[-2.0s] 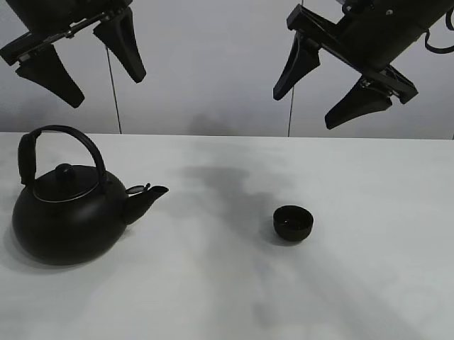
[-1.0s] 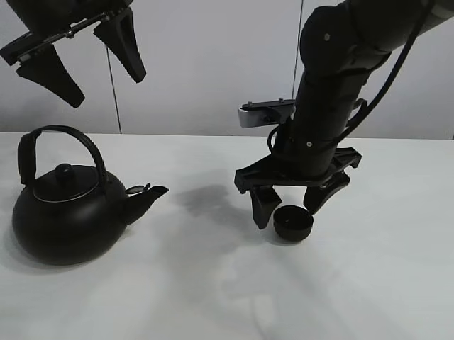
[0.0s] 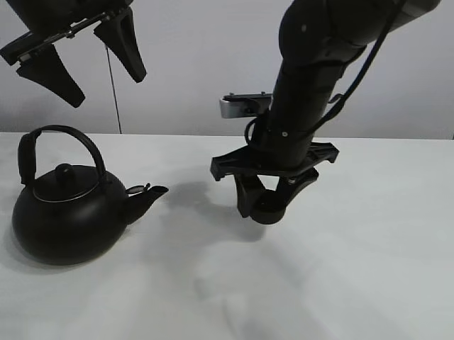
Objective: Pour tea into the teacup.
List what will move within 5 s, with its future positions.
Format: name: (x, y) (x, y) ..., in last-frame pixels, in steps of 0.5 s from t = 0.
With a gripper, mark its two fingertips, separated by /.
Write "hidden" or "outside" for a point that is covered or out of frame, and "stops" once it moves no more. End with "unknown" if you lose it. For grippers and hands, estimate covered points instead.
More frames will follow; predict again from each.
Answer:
small black teacup: (267, 207) (224, 219) (213, 226) (209, 232) (206, 235) stops
left gripper: (79, 104)/(141, 79) (81, 101)/(142, 76) (82, 100)/(143, 76) (82, 100)/(143, 76) (82, 100)/(143, 76) (82, 100)/(143, 76) (82, 100)/(143, 76) (82, 100)/(143, 76) (82, 100)/(143, 76) (82, 99)/(143, 75) (86, 93)/(146, 69)
right gripper: (244, 215)/(279, 205) (201, 230)/(236, 217) (207, 221)/(249, 206) (225, 205)/(276, 188) (236, 195)/(292, 178) outside outside outside outside outside outside

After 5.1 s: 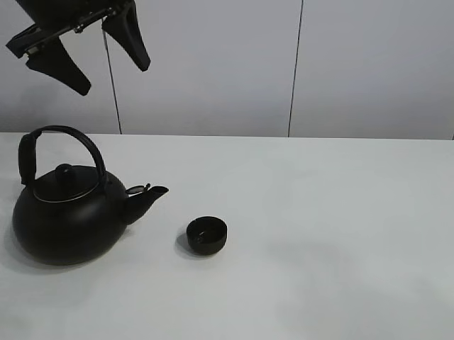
left gripper: (87, 92)/(146, 68) (60, 11)/(121, 0) (19, 78)/(16, 65) (30, 128)/(29, 116) (44, 174)/(47, 159) (47, 166)/(54, 149) (51, 161)/(58, 143) (56, 173)/(63, 150) (52, 175)/(51, 152) (54, 180)/(47, 152) (61, 170)/(56, 146)

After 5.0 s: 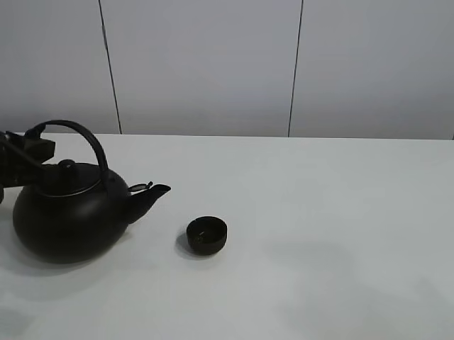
black teapot: (78, 202) (108, 173) (118, 175) (118, 176) (118, 177) (118, 181) (116, 184) (115, 186) (118, 188) (124, 188) (123, 187)
left gripper: (58, 173)/(53, 149) (87, 146)/(86, 119) (99, 147)/(98, 121) (99, 148)/(99, 121) (99, 149)/(100, 122) (100, 155)/(103, 124) (98, 160)/(104, 125) (97, 163)/(104, 126) (102, 164)/(109, 129) (108, 164)/(116, 130) (108, 163)/(117, 128)

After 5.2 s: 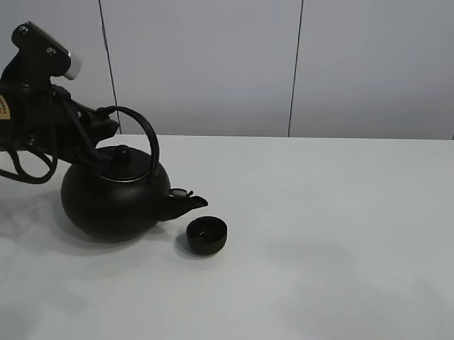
black teapot: (122, 187) (123, 189) (122, 189) (124, 188) (130, 182) (130, 182) (115, 201) (113, 207) (111, 213) stops
left gripper: (108, 163)/(117, 127) (110, 167)/(121, 129) (109, 167)/(121, 130) (111, 165)/(121, 129) (114, 156)/(121, 125) (109, 154)/(112, 128) (94, 172)/(96, 144) (92, 174)/(96, 146) (90, 176)/(96, 148) (91, 165)/(107, 148) (75, 124)/(87, 113)

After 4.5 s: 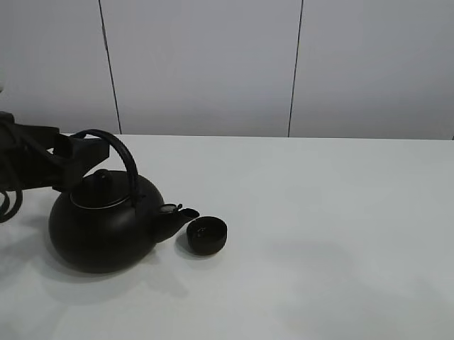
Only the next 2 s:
left gripper: (91, 164)/(108, 148) (74, 122)/(86, 111) outside outside outside

